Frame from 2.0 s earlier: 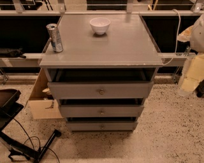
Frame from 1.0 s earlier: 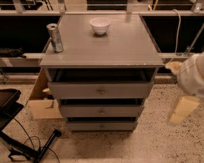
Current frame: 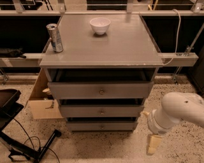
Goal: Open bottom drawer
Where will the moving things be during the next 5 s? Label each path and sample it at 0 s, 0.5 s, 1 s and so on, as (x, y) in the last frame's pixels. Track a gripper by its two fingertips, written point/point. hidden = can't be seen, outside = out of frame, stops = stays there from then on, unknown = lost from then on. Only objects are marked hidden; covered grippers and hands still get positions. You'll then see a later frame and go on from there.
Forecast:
robot gripper: (142, 112)/(149, 154) (142, 115)/(149, 156) (135, 117)/(143, 155) (128, 118)/(136, 152) (124, 119)/(132, 150) (122, 119)/(129, 149) (120, 119)/(127, 147) (121, 120)/(127, 147) (121, 117)/(127, 142) stops

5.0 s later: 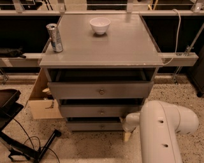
grey wooden drawer: (102, 124) (102, 124) (102, 124) (102, 125) (102, 125) (102, 127) (102, 128) (102, 129) (102, 130) stops
robot gripper: (120, 117)/(125, 141) (121, 119)/(125, 141) (121, 120)/(123, 137) (121, 121)/(123, 131) (121, 122)/(123, 131) (122, 124)/(123, 131) (123, 126)/(124, 133) (123, 129)/(125, 136) (124, 131)/(125, 138) (124, 131)/(126, 138) (125, 133)/(126, 141)

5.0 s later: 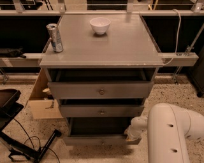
grey wooden drawer: (102, 132) (102, 133) (102, 134) (102, 135) (102, 136) (102, 136) (102, 137) (102, 139) (102, 141) (102, 143) (102, 145)
robot gripper: (125, 133)/(126, 141) (125, 135)/(127, 143) (125, 138)/(127, 146) (126, 141)/(127, 148) (126, 142)/(127, 149) (125, 137)/(130, 155) (125, 133)/(132, 160) (126, 141)/(132, 161) (128, 149)/(131, 162) (129, 155)/(132, 162) (130, 157)/(133, 162)

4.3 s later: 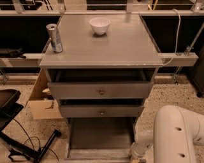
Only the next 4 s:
grey wooden drawer: (102, 143) (102, 144) (102, 145) (102, 147) stops
robot gripper: (128, 154)/(131, 162) (130, 156)/(133, 162) (131, 158)/(134, 162) (132, 160)/(135, 162) (133, 162)/(136, 162) (133, 162)/(136, 162) (133, 162)/(136, 162) (134, 158)/(140, 162) (137, 155)/(148, 162)

